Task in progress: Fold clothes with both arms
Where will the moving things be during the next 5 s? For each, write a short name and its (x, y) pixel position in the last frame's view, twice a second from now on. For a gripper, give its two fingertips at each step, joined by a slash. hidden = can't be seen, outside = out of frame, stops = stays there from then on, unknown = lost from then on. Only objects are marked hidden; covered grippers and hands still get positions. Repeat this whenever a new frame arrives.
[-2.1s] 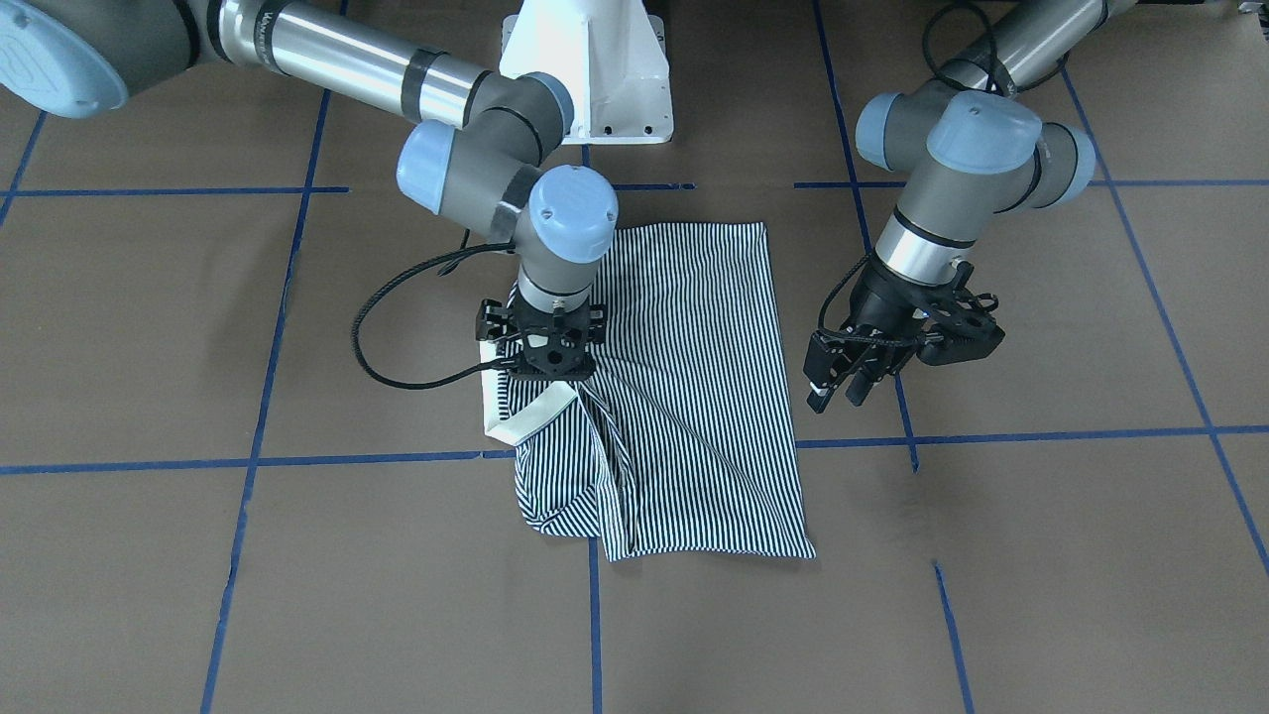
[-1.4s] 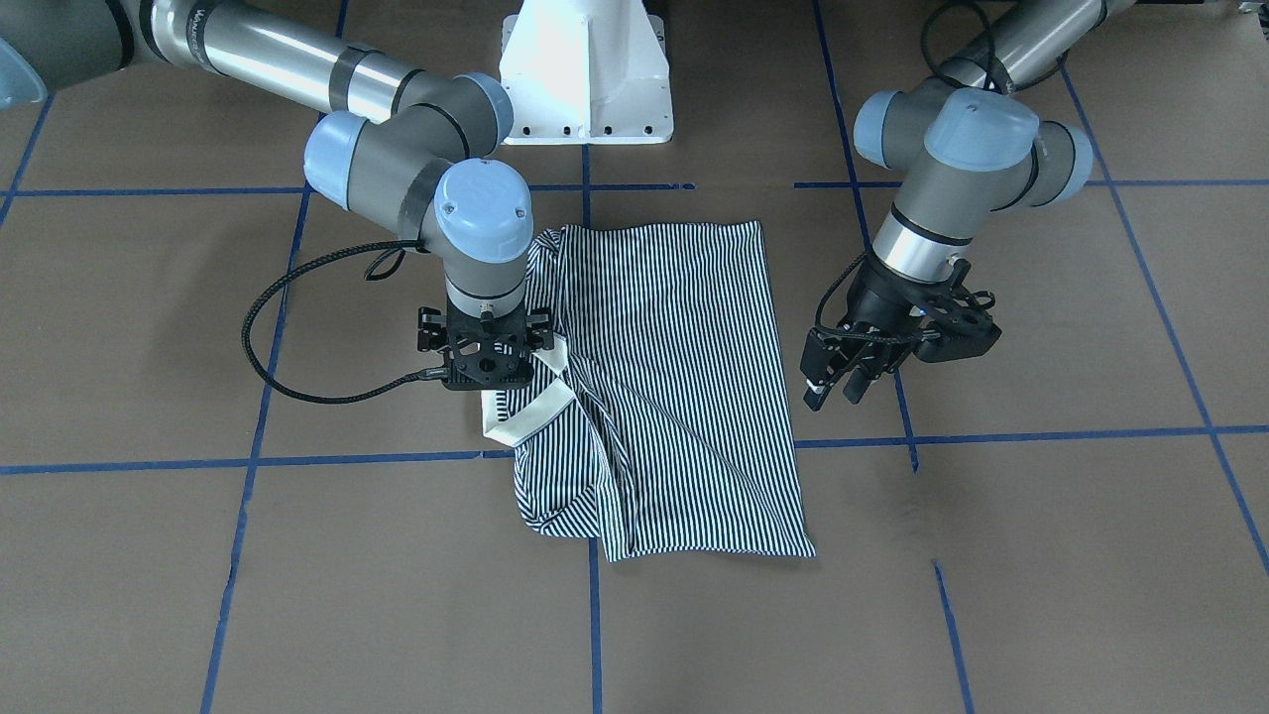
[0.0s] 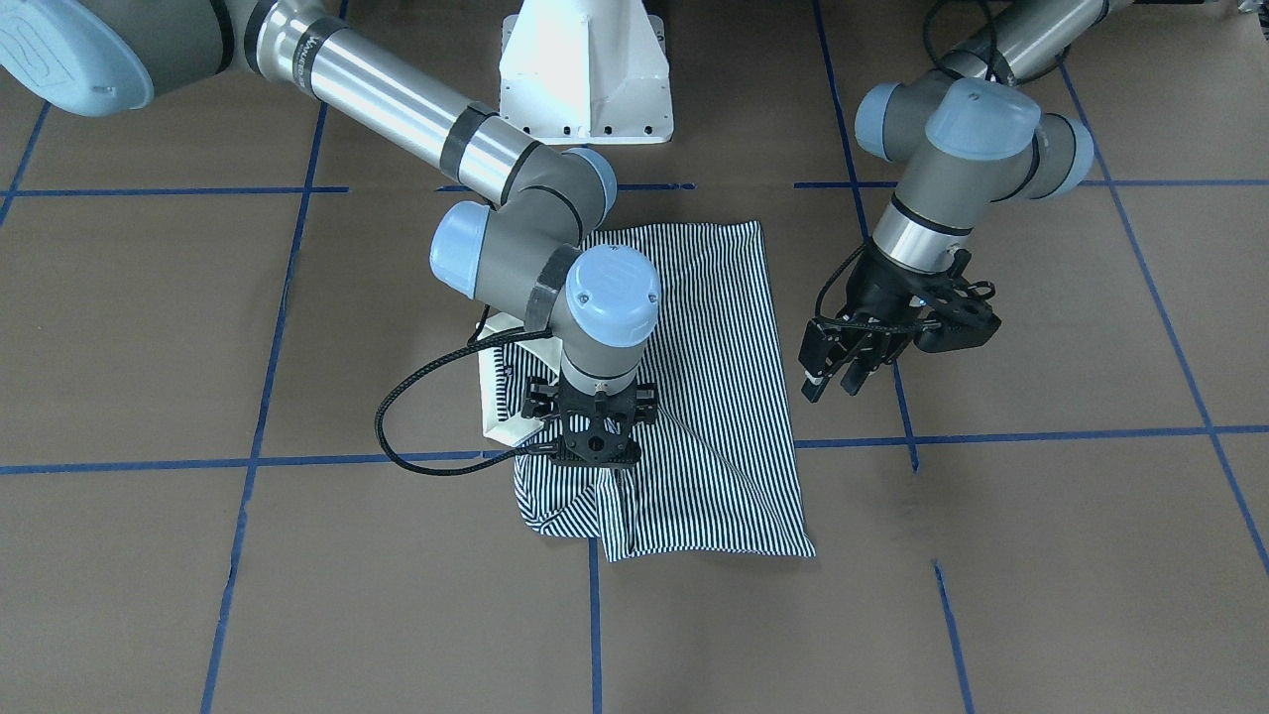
robot's left gripper: (846, 392)/(809, 398) (844, 392)/(808, 398) (844, 390)/(807, 396) (837, 379)/(800, 384) (836, 378)/(800, 383) (836, 378)/(799, 383) (834, 377)/(797, 382) (833, 376)/(796, 381) (828, 373)/(792, 378) (774, 321)/(740, 327) (725, 227)/(695, 236)
robot's right gripper: (621, 430)/(550, 427) (562, 465)/(488, 466) (551, 456)/(473, 457) (560, 318)/(491, 304) (570, 262)/(523, 238) (575, 248)/(535, 224) (574, 263)/(537, 240) (565, 257)/(547, 245) (557, 244)/(557, 244) (544, 231)/(543, 231) (539, 229)/(538, 228)

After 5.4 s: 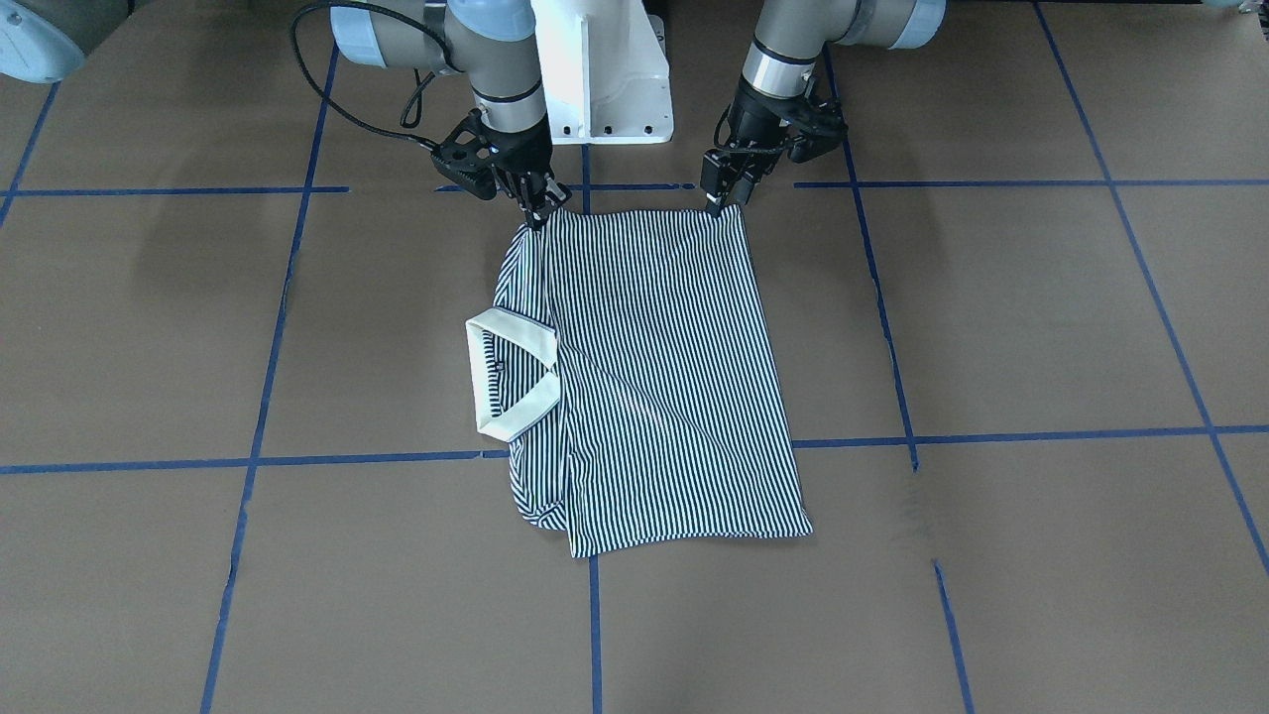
striped shirt with white collar: (642, 377) (642, 377) (642, 377) (642, 377) (640, 373) (635, 364) (630, 355) (630, 358) (638, 377) stops
robot's left gripper: (738, 206)/(712, 217) (742, 210)/(716, 222) (743, 214)/(718, 226) (744, 212)/(720, 224) (727, 215)/(726, 215) (717, 169)/(715, 169) (727, 144)/(726, 144) (743, 257)/(741, 257) (785, 411)/(782, 412) (829, 445)/(792, 455) (881, 368)/(845, 370)
robot's right gripper: (539, 228)/(538, 228) (539, 228)/(539, 228) (539, 228)/(539, 227) (539, 228)/(539, 228) (539, 228)/(539, 228) (527, 203)/(526, 203) (501, 191)/(501, 191) (548, 320)/(547, 320) (552, 444)/(546, 439) (555, 478)/(514, 448) (401, 475)/(342, 441)

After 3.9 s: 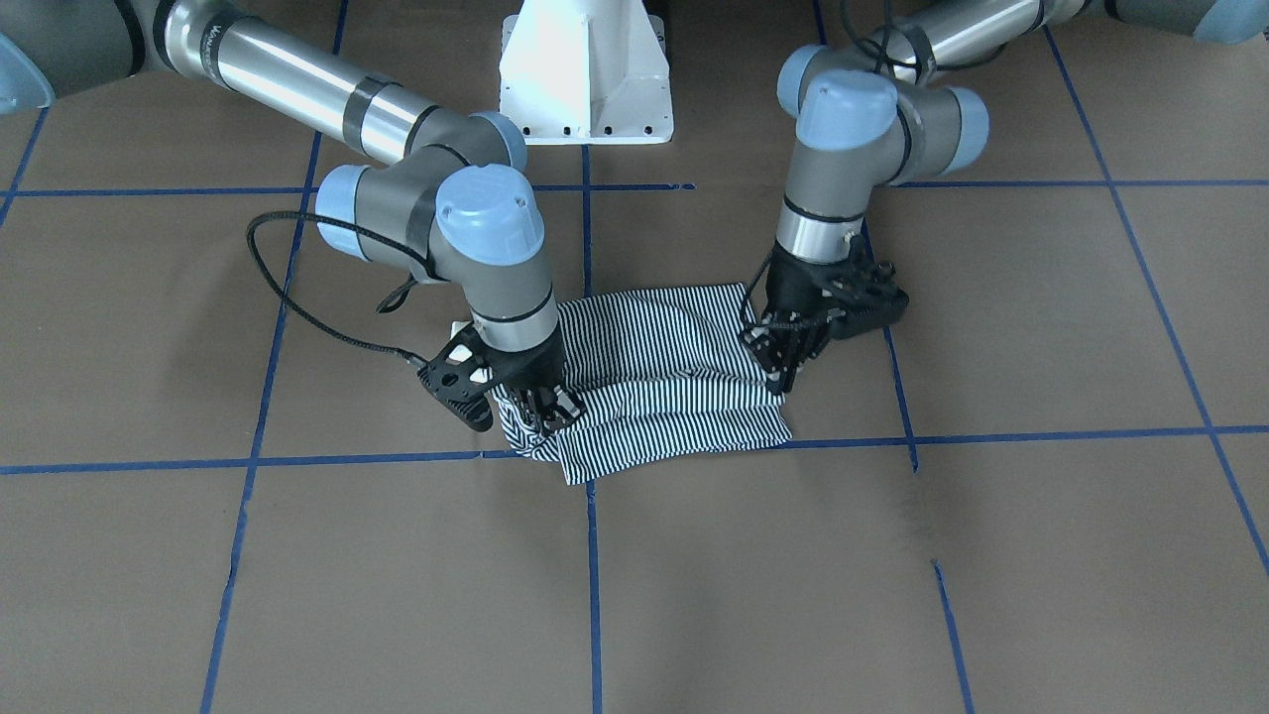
robot's left gripper: (776, 381)/(773, 382) (822, 452)/(790, 461) (863, 377)/(827, 380) (1065, 361)/(1020, 351) outside/(1231, 320) outside/(1265, 262) outside/(1255, 240) outside/(1250, 229) outside/(1248, 225) stops
robot's right gripper: (551, 424)/(550, 423) (561, 478)/(525, 452) (446, 473)/(389, 437) (125, 488)/(54, 467) outside outside outside outside outside outside outside

